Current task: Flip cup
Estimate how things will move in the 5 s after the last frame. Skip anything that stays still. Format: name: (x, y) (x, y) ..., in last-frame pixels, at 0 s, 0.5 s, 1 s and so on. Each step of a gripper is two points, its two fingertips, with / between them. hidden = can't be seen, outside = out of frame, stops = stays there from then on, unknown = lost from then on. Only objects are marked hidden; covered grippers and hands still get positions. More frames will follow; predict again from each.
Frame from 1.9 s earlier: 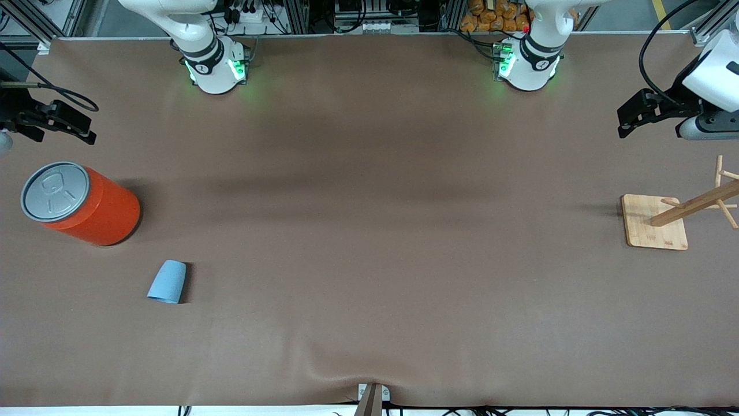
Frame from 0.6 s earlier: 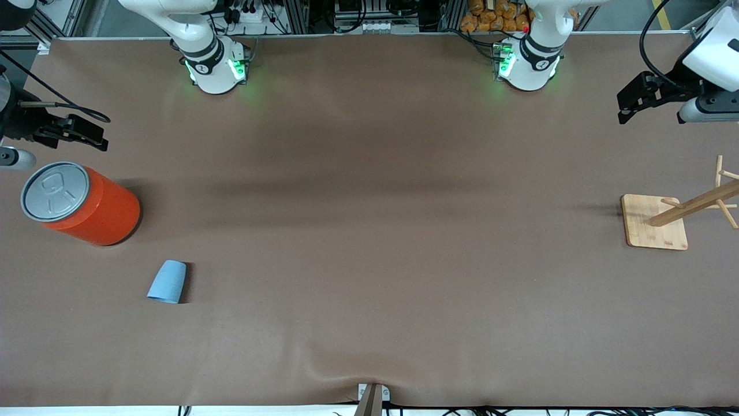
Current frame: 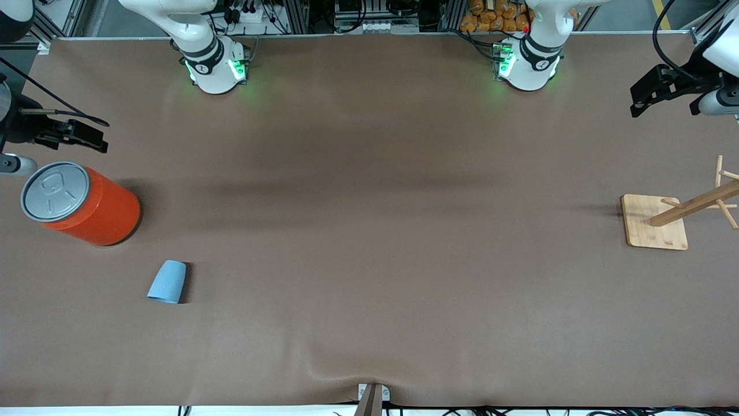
robot's left gripper: (635, 113)/(689, 110) (638, 113)/(693, 110) (649, 99)/(704, 94) (655, 99)/(709, 92) (655, 94)/(709, 87) (664, 94)/(718, 85) (661, 94)/(715, 86) (675, 91)/(731, 82) (672, 98)/(727, 92) (661, 105)/(716, 105) (651, 120)/(706, 120)
robot's right gripper: (60, 145)/(105, 148) (72, 186)/(115, 188) (80, 203)/(123, 204) (85, 206)/(128, 207) (114, 206)/(158, 202) (135, 212)/(175, 202) (151, 217)/(188, 207) (164, 235)/(198, 226) (180, 262)/(211, 252) (161, 273)/(191, 263) (156, 278)/(187, 269)

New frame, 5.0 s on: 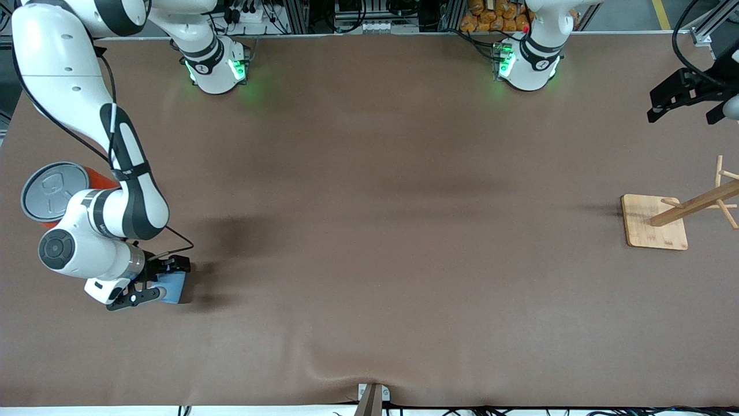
light blue cup: (167, 282) (167, 283) (172, 286) (177, 287) (187, 289) (238, 269) (296, 243) (331, 227) (341, 228) (347, 230) (349, 230)
robot's left gripper: (651, 119)/(706, 120) (644, 122)/(698, 124) (646, 122)/(700, 124) (649, 123)/(704, 124) (652, 136)/(706, 137) (654, 137)/(708, 139) (655, 137)/(710, 138) (654, 136)/(708, 138) (651, 137)/(706, 139) (607, 143)/(654, 149) (525, 177)/(559, 186)
robot's right gripper: (156, 277)/(187, 269) (155, 280)/(185, 271) (158, 283)/(187, 272) (164, 288)/(191, 276) (175, 297)/(198, 282) (222, 278)/(239, 254) (289, 254)/(297, 227) (338, 237)/(340, 211) (346, 241)/(346, 216) (346, 243)/(346, 214) (334, 234)/(341, 205)

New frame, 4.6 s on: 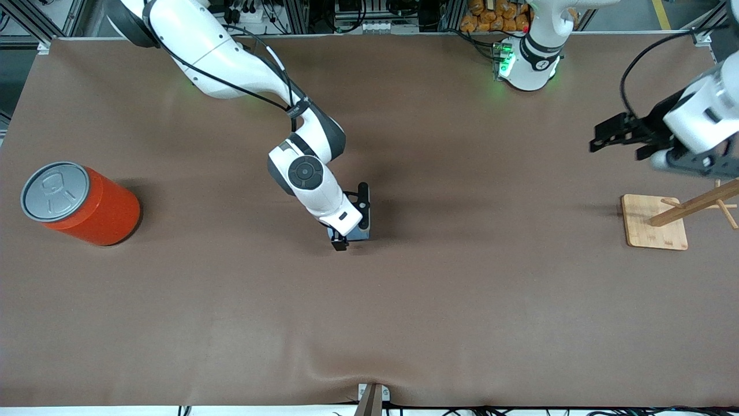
light blue cup: (349, 230) (349, 230) (349, 230) (349, 230) (349, 230) (349, 230) (349, 230) (349, 230) (351, 237) (399, 237) (458, 236)
robot's left gripper: (592, 148)/(635, 155) (503, 181)/(535, 191) (430, 184)/(458, 193) (391, 202)/(414, 206) (372, 205)/(388, 209) (355, 211)/(366, 214) (359, 221)/(369, 223) (354, 224)/(359, 226) (352, 233)/(353, 233) (366, 233)/(368, 234) (449, 230)/(451, 230)
robot's right gripper: (345, 243)/(345, 214) (332, 232)/(340, 202) (292, 241)/(313, 212) (171, 235)/(206, 210) (96, 200)/(141, 181) (41, 152)/(90, 146) (24, 138)/(71, 141) (21, 146)/(67, 151) stops

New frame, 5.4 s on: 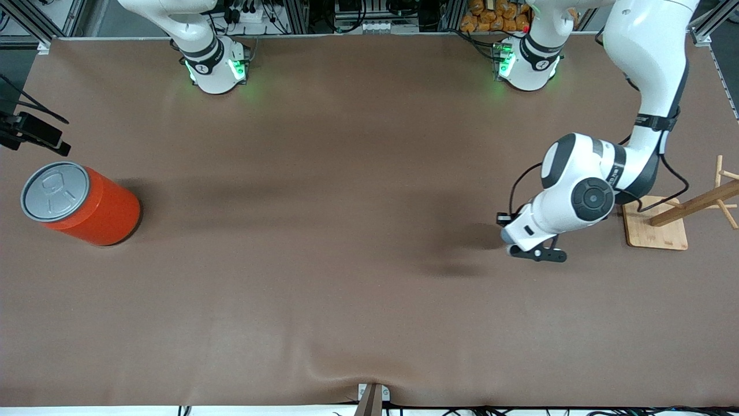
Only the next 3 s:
light blue cup: (516, 233) (542, 226) stops
robot's left gripper: (509, 227)/(511, 227) (531, 225)/(536, 225) (541, 221)/(573, 221) (590, 183)/(639, 181) (592, 159)/(646, 159) (617, 153)/(673, 154) (639, 143)/(689, 141)

